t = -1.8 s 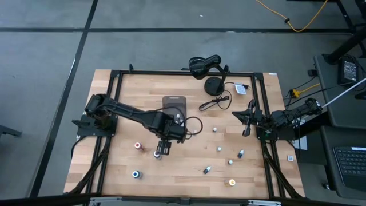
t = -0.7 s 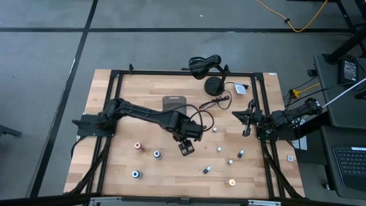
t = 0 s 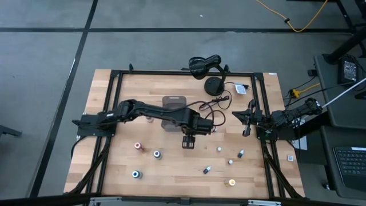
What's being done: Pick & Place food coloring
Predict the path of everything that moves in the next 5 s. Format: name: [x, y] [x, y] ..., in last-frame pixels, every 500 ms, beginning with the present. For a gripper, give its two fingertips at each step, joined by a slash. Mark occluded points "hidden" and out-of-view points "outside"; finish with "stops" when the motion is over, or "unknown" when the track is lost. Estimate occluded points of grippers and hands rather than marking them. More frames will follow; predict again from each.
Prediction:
robot's left gripper: [192, 128]/[191, 137] [198, 125]/[197, 134] [197, 126]/[196, 134] [196, 127]/[195, 135] [196, 128]/[195, 136] [196, 129]/[196, 133] [195, 130]/[195, 132] [197, 127]/[196, 129] [192, 119]/[192, 122] [187, 119]/[187, 121] [174, 113]/[174, 115]

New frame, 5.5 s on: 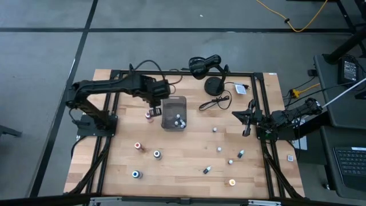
robot's left gripper: [159, 99]/[159, 102] [160, 98]/[161, 101] [170, 102]/[171, 104] [178, 108]/[179, 110] [183, 110]/[183, 112] [182, 110]/[182, 113] [180, 111]/[181, 113] [182, 111]/[182, 114] [181, 110]/[182, 115] [182, 106]/[183, 113] [178, 103]/[180, 110]

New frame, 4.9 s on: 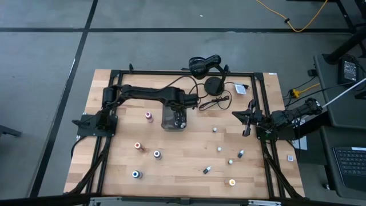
robot's left gripper: [180, 104]/[181, 111] [174, 104]/[177, 111] [157, 117]/[160, 124] [145, 127]/[149, 134] [137, 132]/[141, 138] [137, 125]/[141, 130] [146, 116]/[151, 120] [149, 114]/[154, 118] [150, 114]/[153, 117] [152, 109]/[155, 114] [159, 99]/[162, 104]

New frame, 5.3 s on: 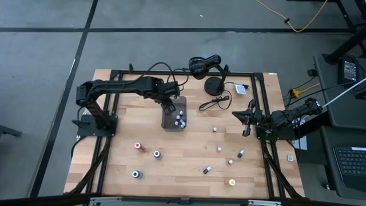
robot's left gripper: [166, 97]/[169, 102] [168, 101]/[170, 105] [168, 102]/[170, 106] [167, 101]/[170, 107] [165, 97]/[170, 105] [159, 102]/[165, 111] [155, 126]/[158, 137] [149, 146]/[151, 157] [155, 149]/[157, 160] stops

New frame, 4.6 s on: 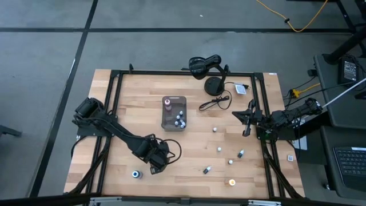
robot's left gripper: [158, 150]/[160, 160] [157, 150]/[159, 158] [158, 150]/[159, 155] [162, 134]/[163, 140] [167, 113]/[169, 119] [171, 108]/[174, 112] [172, 107]/[175, 111] [169, 109]/[173, 112] [167, 110]/[171, 113] [166, 109]/[171, 113] [165, 106]/[171, 112]

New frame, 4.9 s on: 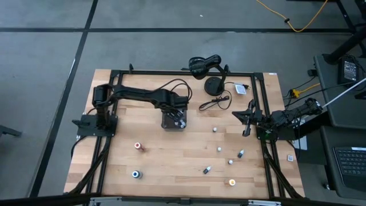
robot's left gripper: [165, 106]/[172, 112] [157, 106]/[164, 113] [151, 124]/[156, 132] [135, 139]/[141, 146] [135, 141]/[141, 148] [137, 144]/[143, 151] [138, 143]/[144, 149] [137, 144]/[140, 148] [139, 135]/[141, 140] [154, 118]/[155, 124] [166, 113]/[166, 118]

